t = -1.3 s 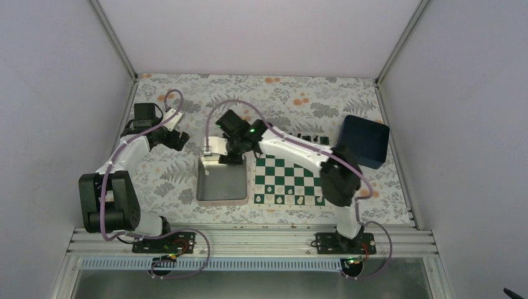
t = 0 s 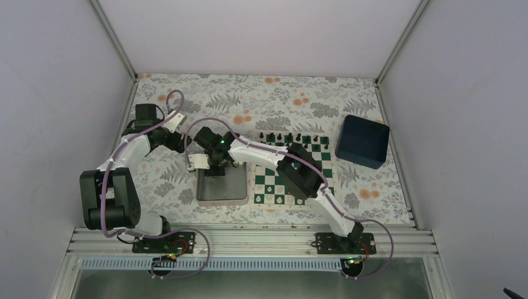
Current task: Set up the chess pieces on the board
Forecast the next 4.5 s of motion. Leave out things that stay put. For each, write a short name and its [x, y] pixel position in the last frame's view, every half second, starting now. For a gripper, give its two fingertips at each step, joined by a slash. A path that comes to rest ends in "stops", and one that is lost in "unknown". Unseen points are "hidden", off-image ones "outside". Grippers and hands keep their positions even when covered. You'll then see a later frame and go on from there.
robot's right gripper: [207, 177]/[206, 169] [207, 174]/[207, 172] [243, 158]/[243, 156] [308, 176]/[309, 174] [310, 188]/[310, 186] [309, 189]/[309, 187] [309, 191]/[309, 190] [309, 189]/[310, 182] [300, 165]/[306, 143] [286, 128]/[306, 108]

